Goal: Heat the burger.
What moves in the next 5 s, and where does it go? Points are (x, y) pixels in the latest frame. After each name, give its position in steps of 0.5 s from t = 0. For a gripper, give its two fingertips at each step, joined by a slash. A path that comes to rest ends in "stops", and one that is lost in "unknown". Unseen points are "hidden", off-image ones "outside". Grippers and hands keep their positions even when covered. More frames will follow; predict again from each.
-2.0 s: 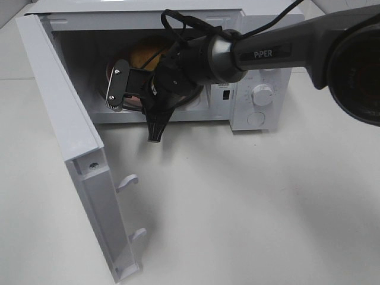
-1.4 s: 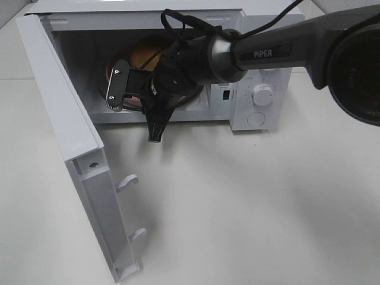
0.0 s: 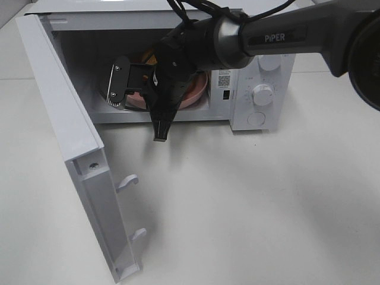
pink plate: (159, 81) (160, 83) (157, 84) (161, 95) (182, 112) (221, 130) (259, 150) (303, 154) (347, 164) (357, 166) (360, 167)
burger: (164, 65) (166, 66) (166, 66) (172, 76) (192, 93) (231, 111) (269, 131) (319, 138) (364, 153) (373, 157) (373, 159)
right gripper: (153, 89)/(153, 100) (159, 91)/(159, 102) (166, 95)/(166, 105) (178, 107)/(178, 117) (205, 126)/(205, 137) (249, 149)/(248, 159) (293, 172)/(291, 183) (330, 175)/(328, 186) (353, 186)/(349, 197) (358, 189)/(354, 199) (360, 188)/(355, 199)

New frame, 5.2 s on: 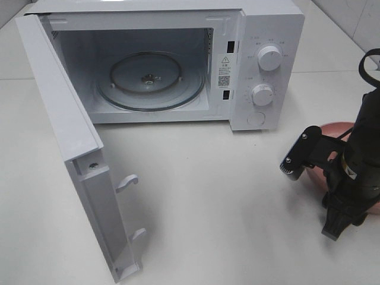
white microwave door: (76, 141) (76, 141) (76, 141) (76, 141) (76, 141) (76, 141) (76, 141) (76, 141) (76, 141) (105, 126) (130, 99)
right gripper: (360, 188)/(355, 199) (348, 170)/(345, 198) (327, 151)/(346, 194) outside outside outside outside outside outside outside outside
left gripper: outside outside outside outside outside outside outside outside (17, 126)/(9, 111) (80, 138)/(68, 113) (104, 117)/(90, 97)

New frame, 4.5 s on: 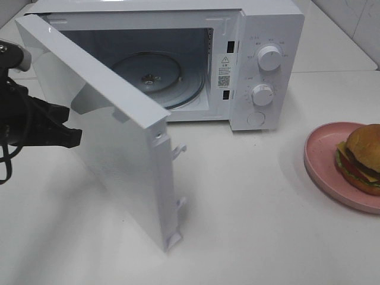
white microwave door: (105, 126) (130, 99) (139, 81) (139, 76) stops
left gripper: (80, 138)/(68, 113) (104, 117)/(90, 97) (144, 107)/(128, 87) (194, 101)/(178, 86) (232, 97)/(214, 86) (219, 94)/(196, 88) (140, 75)/(112, 87) (36, 46)/(6, 81) outside outside outside

